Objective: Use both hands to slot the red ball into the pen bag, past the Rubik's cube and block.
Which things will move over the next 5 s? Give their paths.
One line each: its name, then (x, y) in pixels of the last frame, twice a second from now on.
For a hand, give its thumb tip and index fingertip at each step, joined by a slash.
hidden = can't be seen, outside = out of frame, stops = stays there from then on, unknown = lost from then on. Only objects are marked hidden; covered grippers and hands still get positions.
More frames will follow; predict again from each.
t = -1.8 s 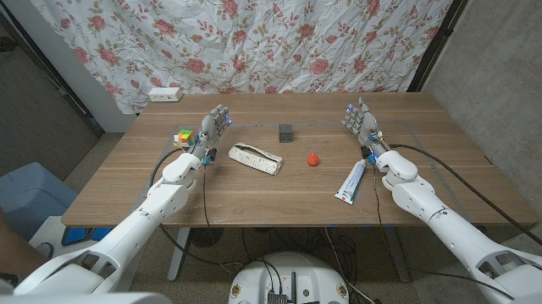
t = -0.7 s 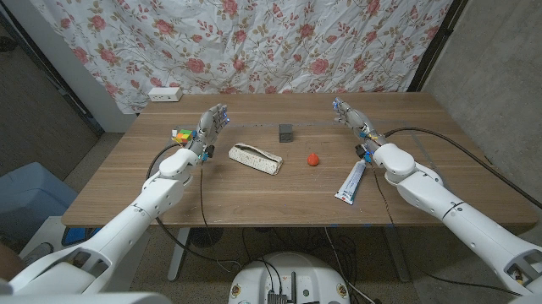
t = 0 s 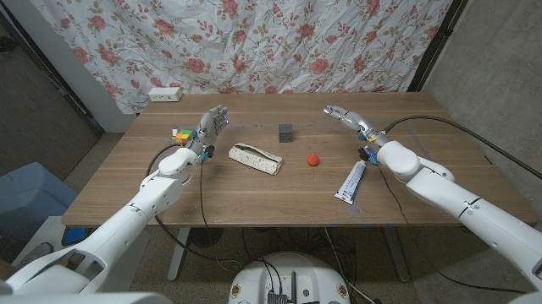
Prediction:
left robot hand: (220, 106)/(226, 108) (221, 107)/(227, 109) (221, 108)/(226, 110) (220, 109)/(226, 111) (220, 110)/(225, 112) (219, 112)/(224, 114) (218, 114)/(223, 116) stops
right robot hand: (324, 111)/(326, 106) (320, 119)/(325, 109) (320, 128)/(323, 113) (321, 137)/(320, 117) (321, 144)/(319, 122) (319, 150)/(318, 130) (316, 155)/(315, 136) (313, 159)/(312, 141) (311, 163)/(310, 145) stops

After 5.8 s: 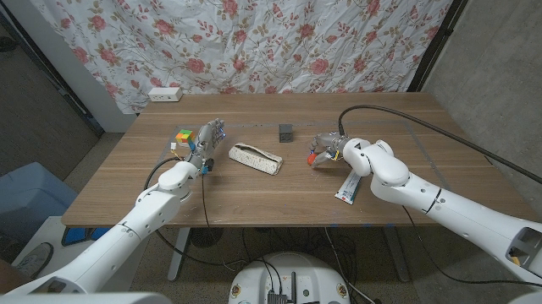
red ball: (313, 160) (313, 160) (312, 159) (312, 158) (312, 156) (313, 153) (313, 151) (313, 150) stops
left robot hand: (218, 119)/(223, 121) (218, 121)/(224, 122) (217, 121)/(223, 122) (217, 120)/(223, 122) (220, 119)/(225, 120) (225, 118)/(228, 119) (231, 120)/(233, 118) (235, 123)/(238, 118) (238, 127)/(242, 120) (237, 130)/(245, 123) (239, 132)/(247, 126)
right robot hand: (313, 165)/(312, 150) (312, 165)/(311, 151) (311, 165)/(310, 151) (311, 164)/(310, 151) (311, 162)/(310, 149) (311, 160)/(311, 146) (311, 158)/(312, 143) (312, 156)/(313, 142) (313, 154)/(314, 141) stops

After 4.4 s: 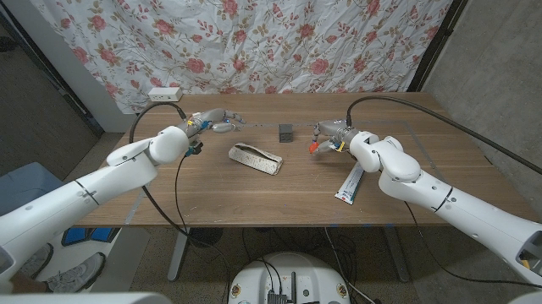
left robot hand: (236, 129)/(245, 122) (239, 132)/(246, 125) (240, 133)/(247, 128) (240, 137)/(247, 131) (240, 141)/(246, 135) (241, 146)/(247, 140) (243, 149)/(248, 144) (245, 150)/(250, 147) stops

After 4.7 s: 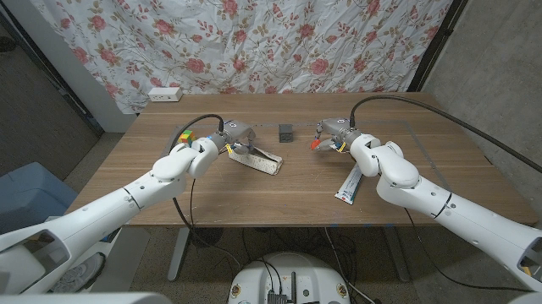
red ball: (316, 144) (316, 144) (315, 144) (315, 144) (315, 144) (314, 143) (311, 141) (307, 139) (299, 138) (290, 140) (281, 140)
left robot hand: (248, 152)/(252, 149) (245, 153)/(249, 149) (241, 155)/(247, 149) (238, 156)/(245, 150) stops
right robot hand: (315, 149)/(317, 138) (315, 149)/(316, 138) (315, 149)/(316, 138) (315, 149)/(316, 139) (315, 149)/(317, 139) (314, 148)/(316, 137) (310, 147)/(312, 135) (305, 144)/(307, 133) (297, 144)/(300, 132) (289, 146)/(291, 133) (281, 146)/(282, 134)

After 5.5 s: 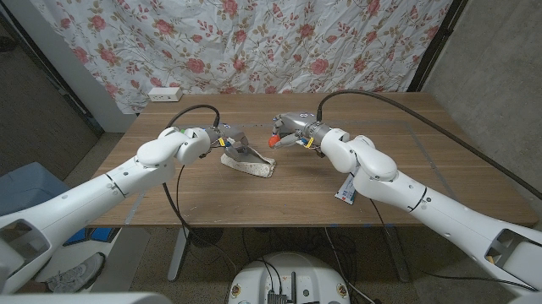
red ball: (274, 141) (267, 141) (260, 142) (255, 143) (254, 146) (252, 148) (252, 152) (253, 155) (250, 157) (245, 157) (244, 156)
right robot hand: (274, 147)/(274, 134) (267, 147)/(267, 135) (260, 148)/(259, 135) (255, 149)/(254, 136) (254, 150)/(253, 138) (254, 152)/(251, 141) (254, 153)/(250, 142) (254, 154)/(250, 143) (255, 154)/(250, 143) (256, 154)/(251, 142) (256, 153)/(253, 140)

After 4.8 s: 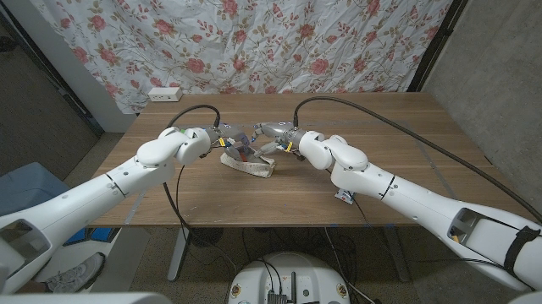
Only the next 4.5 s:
left robot hand: (240, 160)/(249, 146) (240, 160)/(248, 146) (241, 158)/(246, 146) (240, 156)/(245, 146) (236, 154)/(240, 143) (235, 149)/(237, 139) (235, 142)/(238, 133) (238, 139)/(240, 128) (243, 135)/(243, 123) (246, 132)/(244, 120)
right robot hand: (256, 154)/(252, 140) (256, 153)/(254, 139) (256, 152)/(255, 137) (256, 151)/(257, 135) (260, 149)/(258, 133) (263, 144)/(263, 127) (270, 139)/(271, 122) (276, 132)/(278, 118) (286, 123)/(289, 112) (294, 116)/(296, 106)

